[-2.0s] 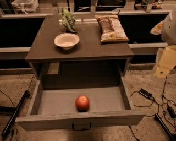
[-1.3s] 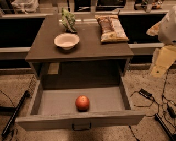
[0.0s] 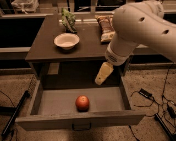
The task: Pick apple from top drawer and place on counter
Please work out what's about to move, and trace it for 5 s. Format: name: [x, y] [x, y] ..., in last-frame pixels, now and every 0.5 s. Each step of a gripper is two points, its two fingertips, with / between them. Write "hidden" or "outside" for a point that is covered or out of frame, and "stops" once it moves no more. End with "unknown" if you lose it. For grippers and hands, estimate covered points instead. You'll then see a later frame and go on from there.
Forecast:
red apple: [83, 103] [83, 103] [83, 103] [83, 103] [83, 103] [83, 103] [83, 103] [83, 103] [86, 102] [86, 101] [88, 88]
robot gripper: [97, 83]/[119, 52] [97, 84]/[121, 55] [92, 88]/[118, 62] [84, 94]/[113, 72] [77, 101]/[108, 82] [74, 103]/[106, 89] [73, 105]/[105, 97] [72, 104]/[101, 100] [76, 103]/[98, 101] [77, 102]/[95, 99] [78, 89]/[96, 85]

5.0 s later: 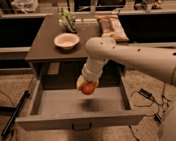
red apple: [88, 88] [92, 78] [92, 75] [92, 70] [92, 64] [93, 62] stops
robot gripper: [78, 89]/[96, 85] [83, 81]/[101, 75] [82, 77]/[100, 71] [82, 71]/[100, 67] [83, 66]/[100, 62] [83, 63]/[101, 59] stops

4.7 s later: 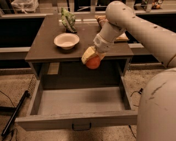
red apple: [93, 61] [93, 61] [93, 61] [93, 61] [93, 61] [93, 61] [93, 62] [93, 62] [96, 62] [100, 63] [103, 59]
robot gripper: [83, 63]/[101, 59] [83, 63]/[101, 59] [83, 63]/[101, 59] [83, 63]/[101, 59] [83, 63]/[101, 59] [83, 63]/[101, 59] [84, 63]/[101, 59] [84, 63]/[102, 60] [87, 64]/[104, 59] [90, 65]/[108, 59] [93, 62]/[111, 55]

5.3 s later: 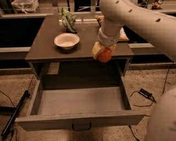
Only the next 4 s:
red apple: [104, 55] [101, 46] [95, 42] [91, 43] [89, 45] [89, 46] [89, 47] [90, 46] [90, 45]
robot gripper: [94, 58]/[112, 51] [91, 48]/[109, 42] [86, 44]/[103, 39] [82, 46]/[99, 40] [80, 47]/[97, 42] [80, 49]/[97, 43] [79, 49]/[97, 43] [76, 49]/[99, 43] [73, 50]/[101, 42]

